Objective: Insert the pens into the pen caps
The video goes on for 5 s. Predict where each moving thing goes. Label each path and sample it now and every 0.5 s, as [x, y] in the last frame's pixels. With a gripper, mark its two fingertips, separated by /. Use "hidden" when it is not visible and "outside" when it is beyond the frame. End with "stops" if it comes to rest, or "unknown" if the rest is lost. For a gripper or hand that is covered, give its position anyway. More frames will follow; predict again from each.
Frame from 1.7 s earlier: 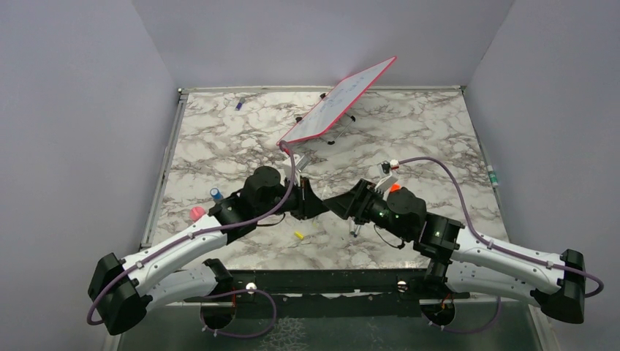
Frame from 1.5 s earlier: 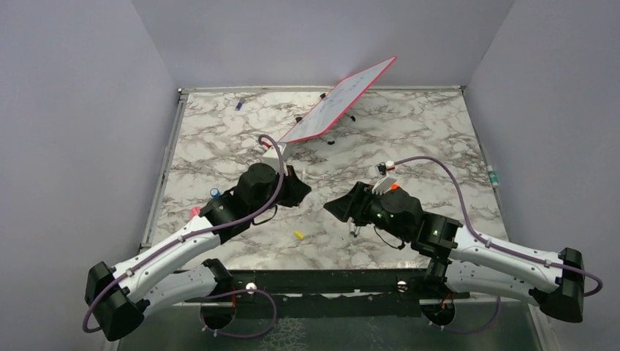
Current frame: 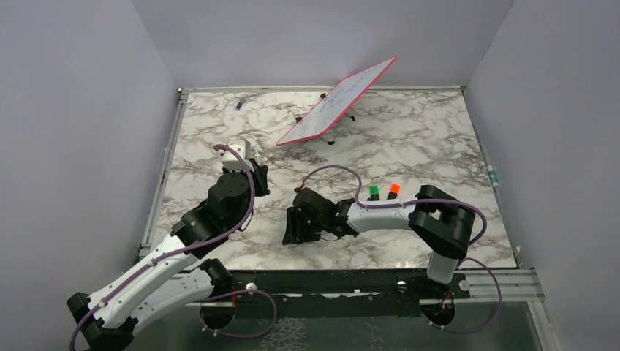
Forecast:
white pen with yellow end: hidden hidden hidden hidden hidden hidden [318, 201] [329, 208] [330, 206] [330, 204] [330, 201]
robot's left gripper: [264, 166]/[265, 166] [266, 167]/[268, 167] [263, 168]/[264, 168] [252, 170]/[253, 170] [249, 173]/[250, 173] [283, 192]/[284, 192] [329, 203]/[330, 204] [338, 213]/[338, 214] [337, 212]/[338, 213] [339, 207]/[339, 207] [341, 204]/[342, 205]
robot's right gripper: [285, 241]/[297, 240] [291, 236]/[304, 235] [289, 228]/[299, 227] [294, 224]/[298, 223] [302, 223]/[304, 222] [336, 210]/[339, 210] [344, 177]/[346, 178] [341, 177]/[343, 177] [340, 179]/[342, 179] [339, 181]/[340, 181] [337, 192]/[341, 191]

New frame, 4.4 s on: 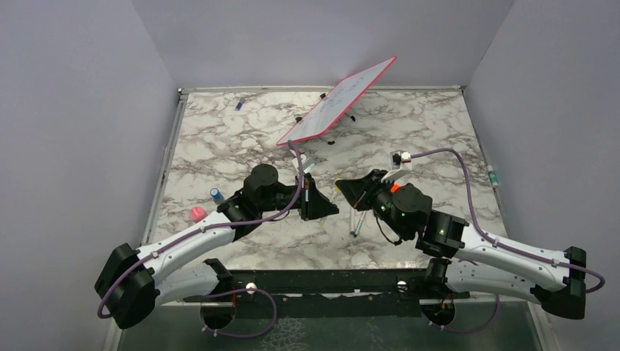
yellow pen cap: [337, 181] [339, 180] [339, 185] [336, 191] [340, 196] [343, 197] [345, 191] [338, 186] [320, 189] [314, 196] [324, 202]
white pen with yellow end: [330, 205] [330, 201] [329, 205] [327, 209] [330, 212] [333, 211] [335, 204] [330, 200] [315, 205] [311, 213] [322, 218]
robot's left gripper: [338, 208]/[339, 208] [341, 203]/[342, 204] [339, 210]/[340, 211] [339, 213]/[339, 214] [339, 213]/[339, 214] [344, 215]/[344, 215] [344, 207]/[344, 208] [343, 207]/[343, 208] [317, 209]/[318, 210] [310, 215]/[313, 215] [296, 206]/[315, 205]
robot's right gripper: [339, 181]/[340, 181] [338, 190]/[341, 189] [336, 190]/[344, 184] [330, 182]/[335, 179] [333, 186]/[334, 184] [336, 188]/[336, 186] [336, 182]/[337, 181] [340, 182]/[341, 181] [338, 200]/[351, 197] [343, 201]/[358, 201] [343, 199]/[362, 200]

